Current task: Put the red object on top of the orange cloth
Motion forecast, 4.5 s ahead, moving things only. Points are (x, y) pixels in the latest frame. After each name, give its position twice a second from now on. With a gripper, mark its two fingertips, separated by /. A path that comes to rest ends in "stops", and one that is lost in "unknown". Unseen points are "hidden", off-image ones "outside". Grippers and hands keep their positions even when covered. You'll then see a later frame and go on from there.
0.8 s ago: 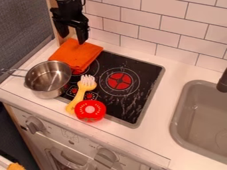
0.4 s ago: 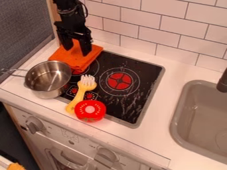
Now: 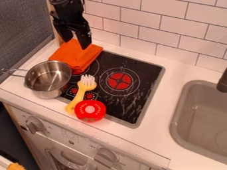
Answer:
red toy tomato half: (90, 111) (90, 111) (89, 112) (88, 113) (89, 101) (88, 65) (83, 39) (78, 46) (81, 50) (81, 50)
black robot gripper: (67, 41)/(84, 49) (69, 67)/(86, 78) (75, 88)/(91, 100) (82, 108)/(96, 123) (85, 100)/(99, 114) (82, 64)/(98, 76) (76, 37)/(92, 47) (68, 42)/(84, 50) (61, 32)/(80, 40) (62, 35)/(82, 43)

